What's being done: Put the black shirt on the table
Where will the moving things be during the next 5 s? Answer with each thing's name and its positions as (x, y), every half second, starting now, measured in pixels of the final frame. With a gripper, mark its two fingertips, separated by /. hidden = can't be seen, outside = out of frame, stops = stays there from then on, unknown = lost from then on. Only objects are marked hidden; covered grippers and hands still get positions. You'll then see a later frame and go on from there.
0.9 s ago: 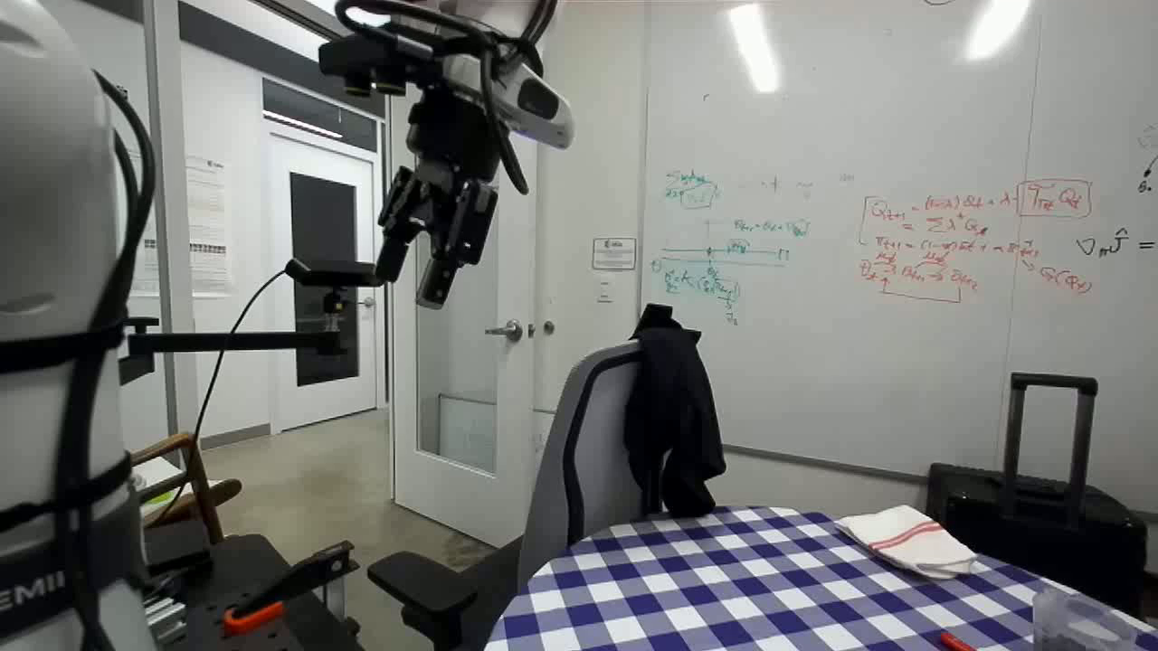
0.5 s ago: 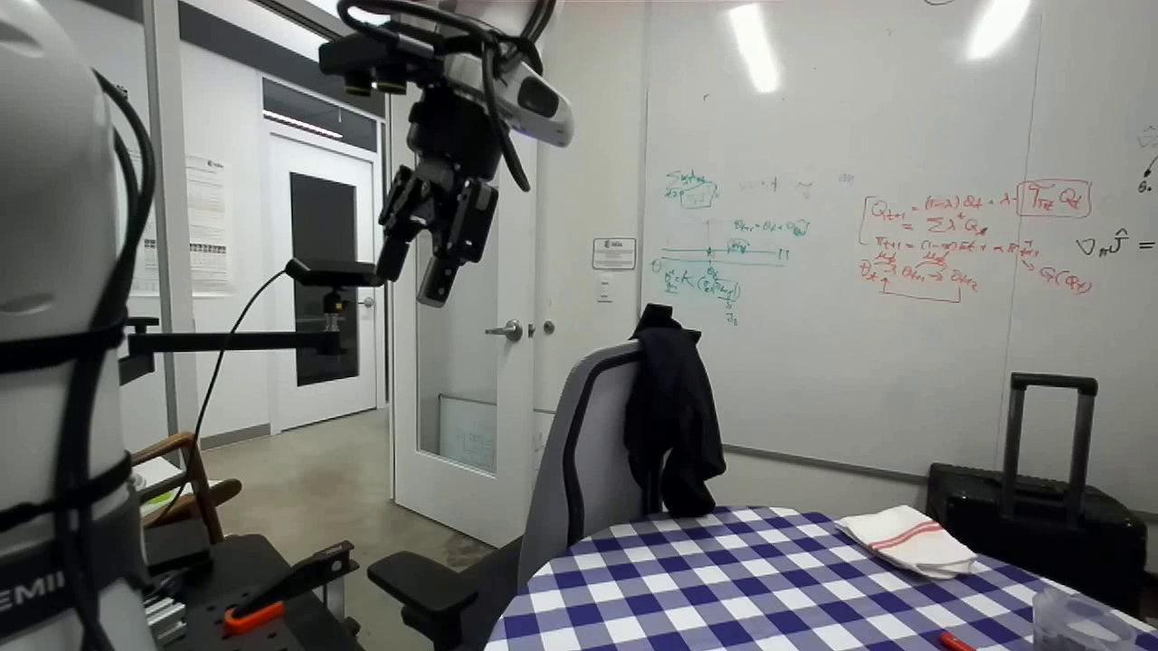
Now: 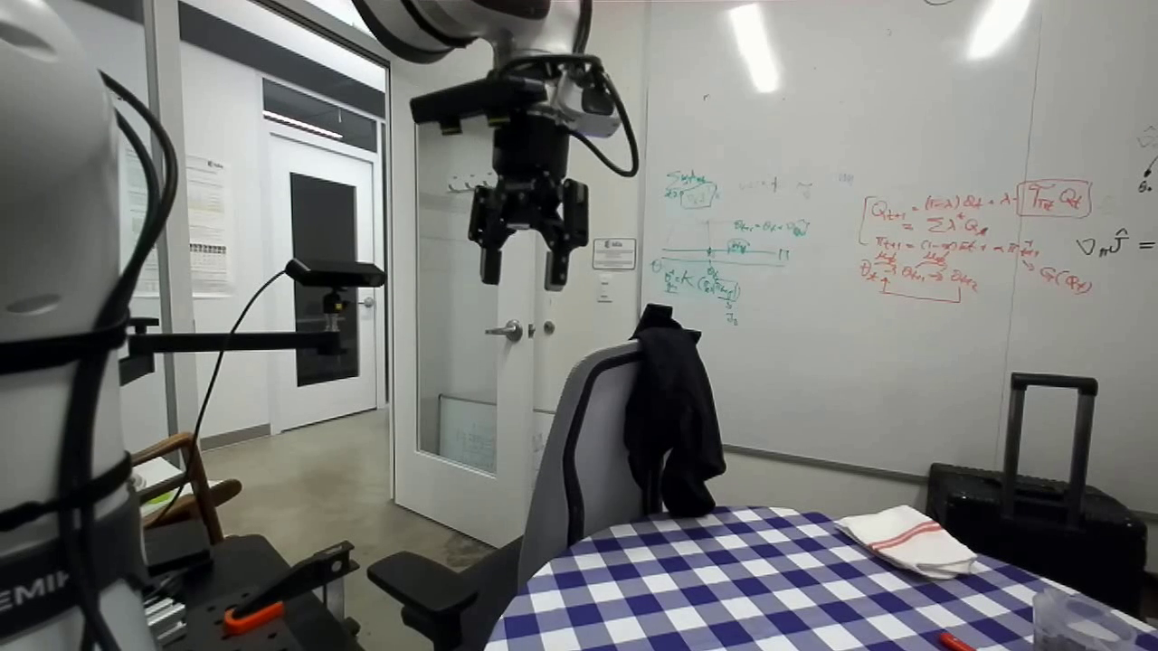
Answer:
black shirt: (675, 412) (675, 412) (675, 412) (675, 412) (675, 412) (675, 412) (673, 412) (673, 409) (705, 397) (730, 430) (744, 446)
gripper: (557, 290)/(498, 286) (643, 290)/(589, 290) (664, 297)/(622, 291) (665, 301)/(630, 291) (657, 316)/(619, 309) (661, 326)/(622, 326) (660, 333)/(644, 333) (691, 313)/(689, 313) (759, 287)/(757, 288) (789, 301)/(786, 302) (791, 323)/(789, 324)

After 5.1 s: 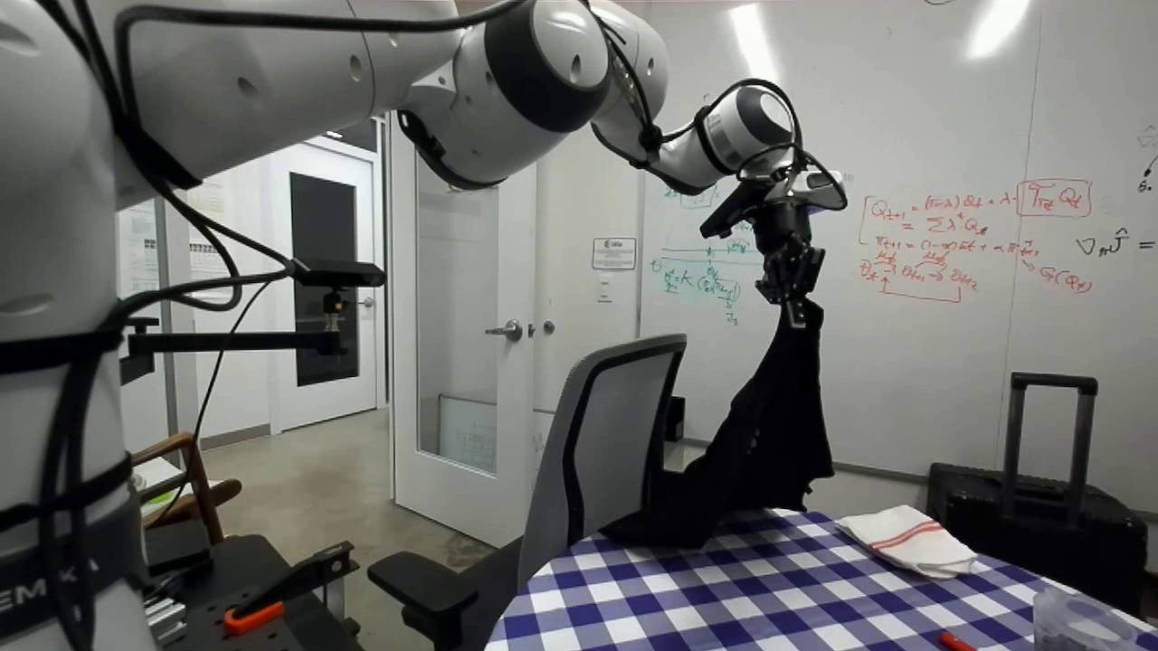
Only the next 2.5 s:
black shirt: (747, 450) (768, 462) (779, 490) (770, 549) (738, 577) (738, 577)
gripper: (799, 328)/(797, 329) (838, 355)/(836, 356) (855, 401)/(854, 402) (893, 469)/(887, 472) (918, 531)/(895, 521) (848, 533)/(789, 506)

